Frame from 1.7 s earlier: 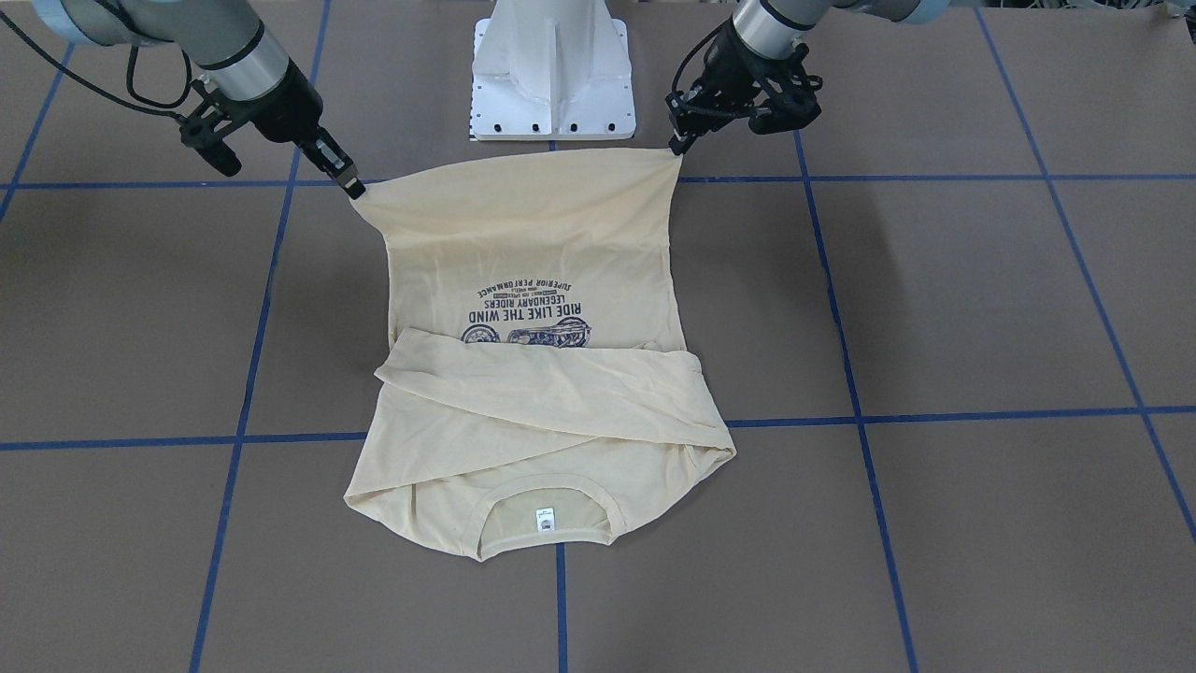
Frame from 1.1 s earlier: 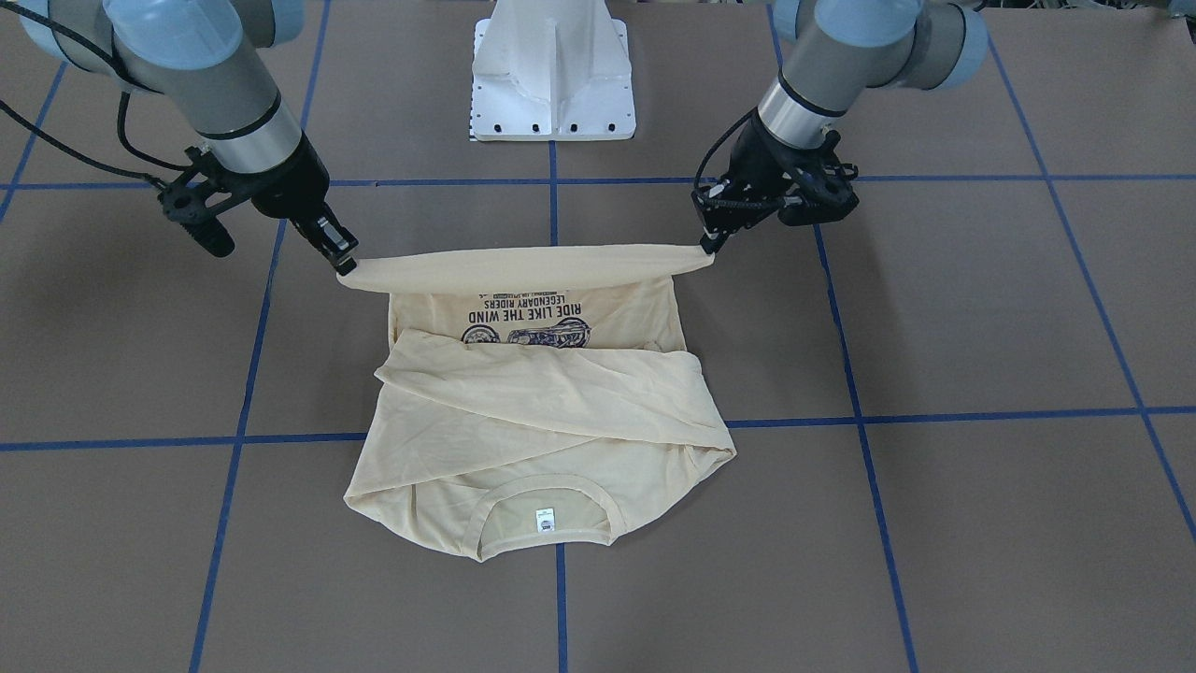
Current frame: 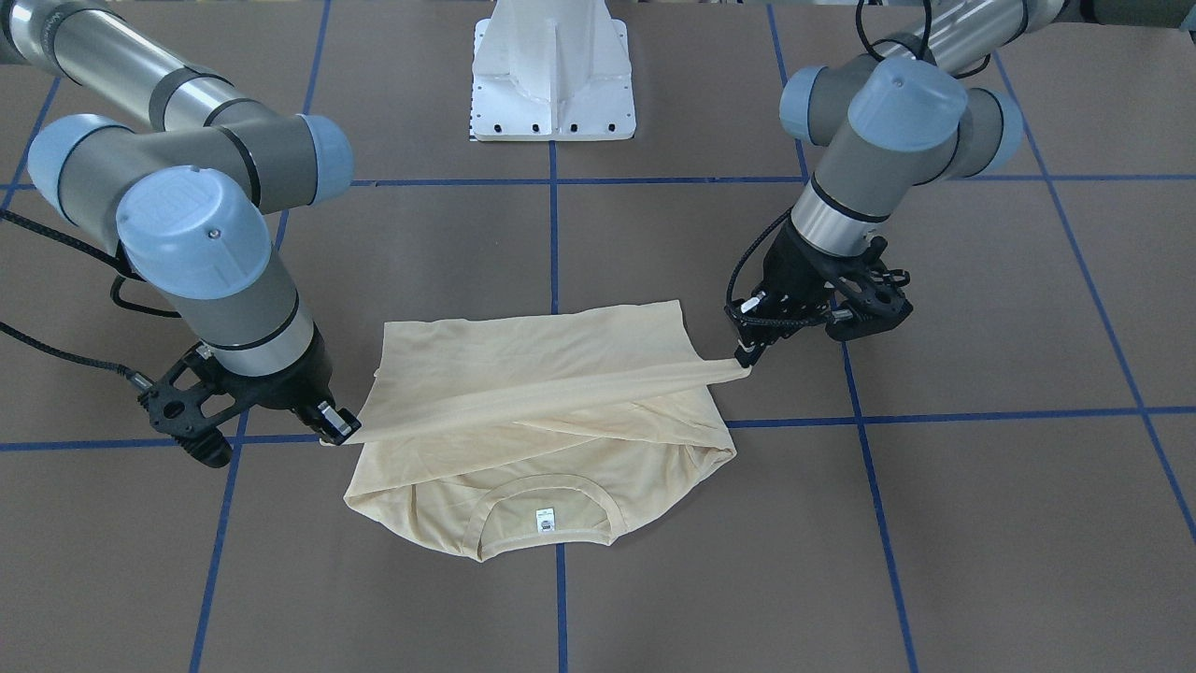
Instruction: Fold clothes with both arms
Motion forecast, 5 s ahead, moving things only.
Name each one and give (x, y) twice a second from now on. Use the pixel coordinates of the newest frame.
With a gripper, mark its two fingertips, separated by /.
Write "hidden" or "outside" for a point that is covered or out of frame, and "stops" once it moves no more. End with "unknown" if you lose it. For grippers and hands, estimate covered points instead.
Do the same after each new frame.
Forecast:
robot's left gripper: (743, 364)/(742, 364) (743, 427)/(743, 427) (739, 468)/(738, 468) (734, 482)/(733, 482) (731, 483)/(730, 483) (730, 480)/(728, 481) (752, 493)/(745, 496) (759, 479)/(742, 484) (770, 457)/(754, 462) (768, 452)/(751, 456) (777, 450)/(761, 455)
robot's right gripper: (331, 434)/(330, 433) (341, 471)/(340, 471) (357, 479)/(356, 478) (358, 481)/(357, 480) (360, 485)/(359, 485) (369, 494)/(357, 485) (377, 507)/(352, 488) (377, 439)/(343, 413) (392, 377)/(355, 348) (408, 359)/(377, 331) (414, 328)/(385, 305)

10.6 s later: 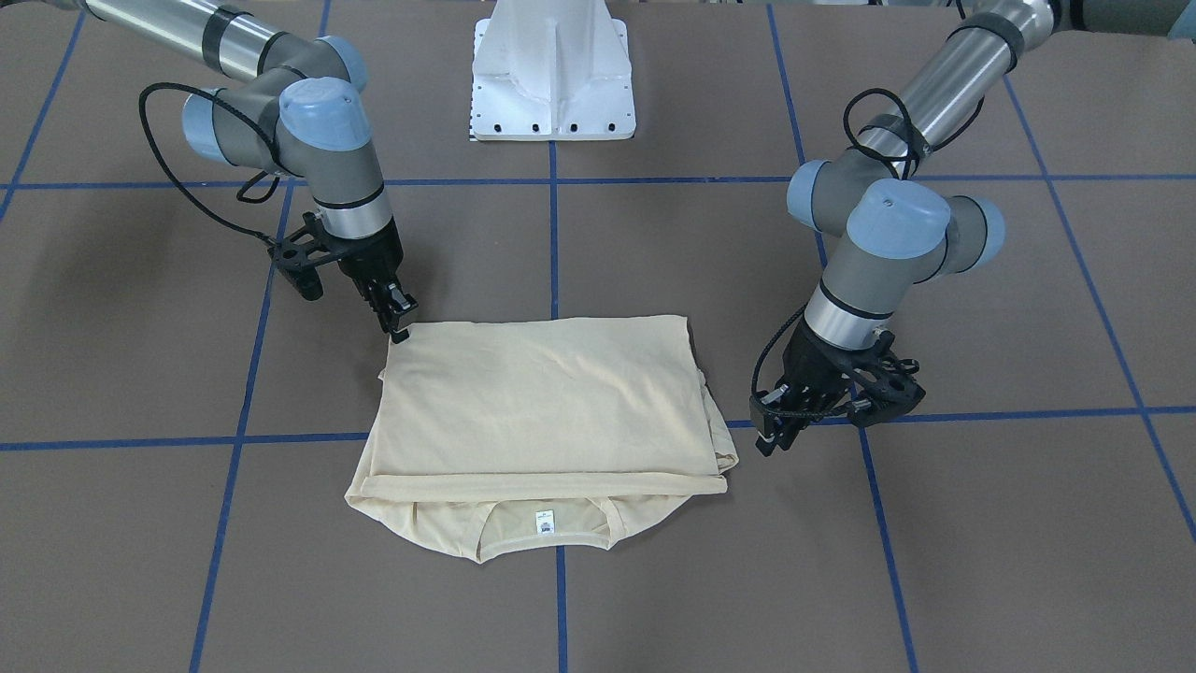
cream T-shirt: (542, 430) (535, 423) (509, 382) (470, 320) (469, 318) (469, 318) (469, 318) (469, 318) (472, 319) (480, 323) (495, 338)
robot's left gripper: (779, 448)/(762, 453) (778, 447)/(761, 452) (772, 445)/(755, 450) (731, 407)/(714, 411) (678, 336)/(662, 339) (664, 313)/(642, 317) (658, 302)/(634, 308) (651, 294)/(627, 299) (644, 293)/(629, 296) (639, 298)/(639, 298) (667, 345)/(666, 345)
robot's right gripper: (401, 341)/(391, 331) (395, 330)/(394, 329) (385, 250)/(384, 249) (402, 163)/(399, 161) (420, 143)/(390, 119) (413, 186)/(371, 153) (410, 213)/(367, 179) (410, 215)/(367, 181) (408, 215)/(365, 180) (393, 220)/(353, 182) (388, 222)/(348, 182)

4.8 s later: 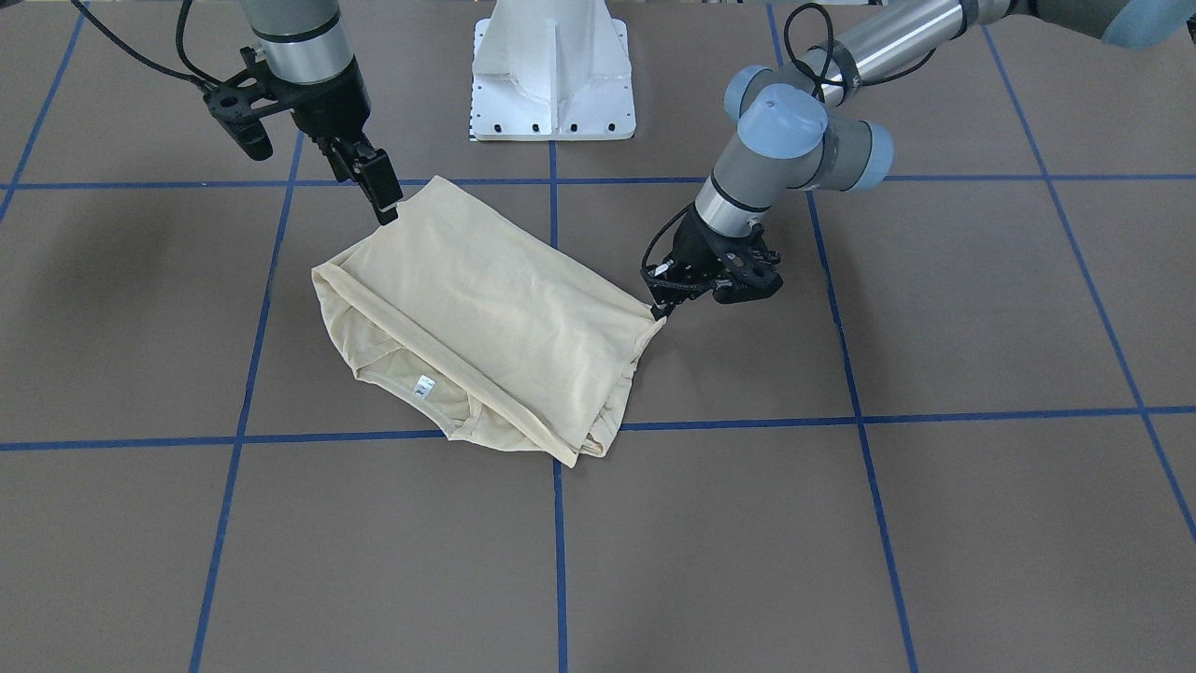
cream T-shirt: (486, 325) (510, 362) (522, 383) (526, 394) stops
robot's left gripper: (656, 319)/(655, 319) (661, 415)/(661, 415) (636, 517)/(634, 517) (670, 533)/(630, 534) (735, 471)/(699, 471) (797, 425)/(764, 426) (816, 421)/(783, 423) stops
robot's right gripper: (388, 221)/(348, 182) (388, 223)/(348, 184) (397, 232)/(357, 192) (437, 262)/(395, 225) (493, 238)/(435, 218) (493, 226)/(440, 231) (496, 243)/(464, 251) (489, 249)/(474, 253) (480, 252)/(467, 255) (466, 250)/(465, 250) (440, 248)/(439, 248)

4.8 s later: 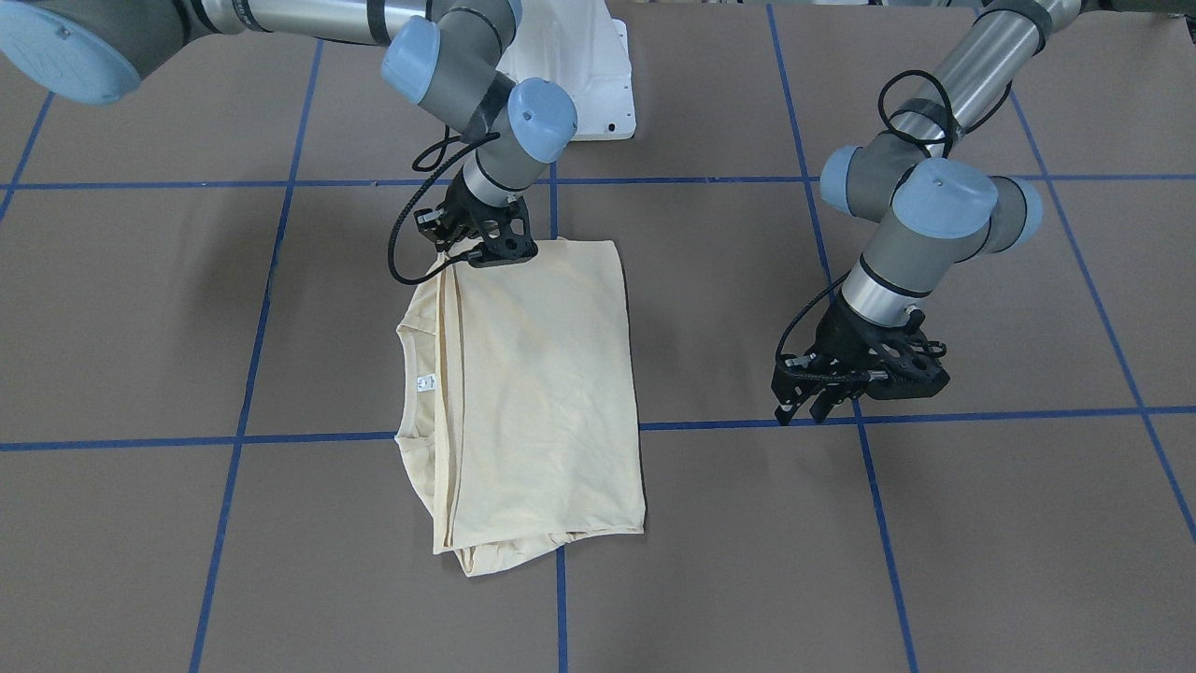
robot's right gripper: (440, 247)/(440, 247) (440, 251)/(438, 251) (453, 247)/(424, 240) (461, 270)/(428, 249) (459, 269)/(433, 245) stops

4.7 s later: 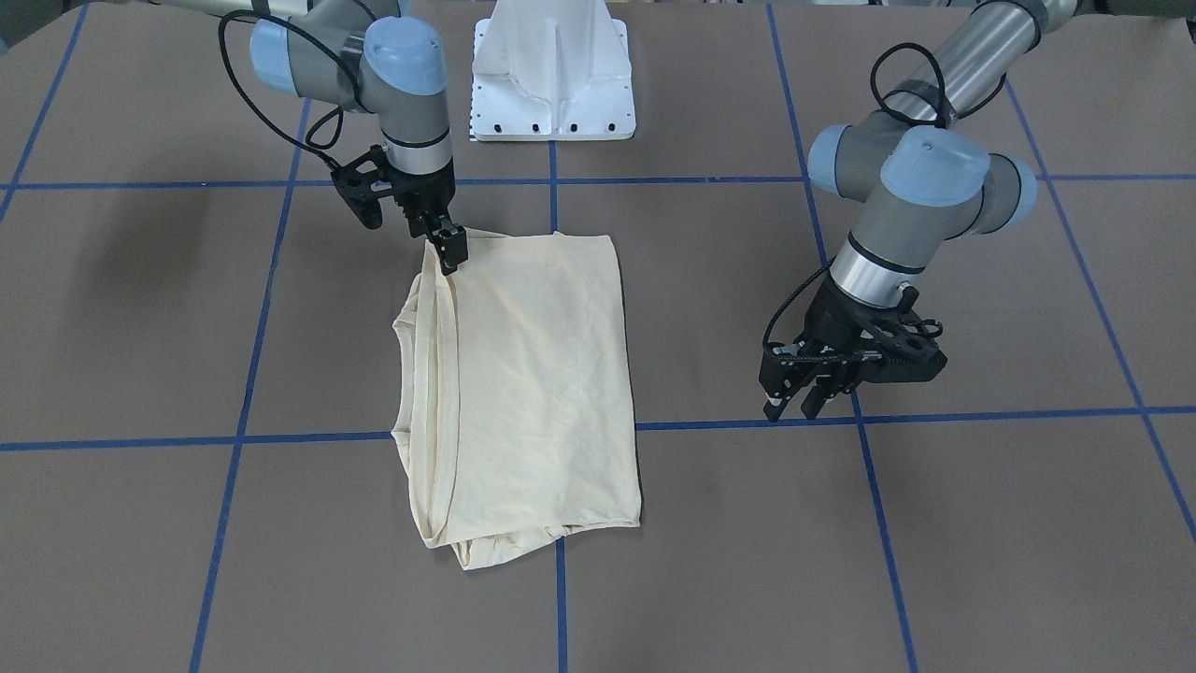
robot's left gripper: (805, 418)/(770, 420) (806, 416)/(771, 418) (807, 416)/(772, 418) (806, 416)/(772, 417) (808, 415)/(773, 417) (808, 410)/(773, 412) (790, 397)/(756, 400) (680, 308)/(654, 313) (626, 243)/(604, 251) (608, 226)/(587, 235) (601, 224)/(582, 232)
robot's right gripper: (448, 272)/(419, 238) (451, 266)/(423, 233) (451, 267)/(425, 236) (448, 271)/(425, 242) (448, 269)/(431, 248) (443, 262)/(441, 260) (442, 252)/(440, 250) (429, 247)/(428, 245) stops

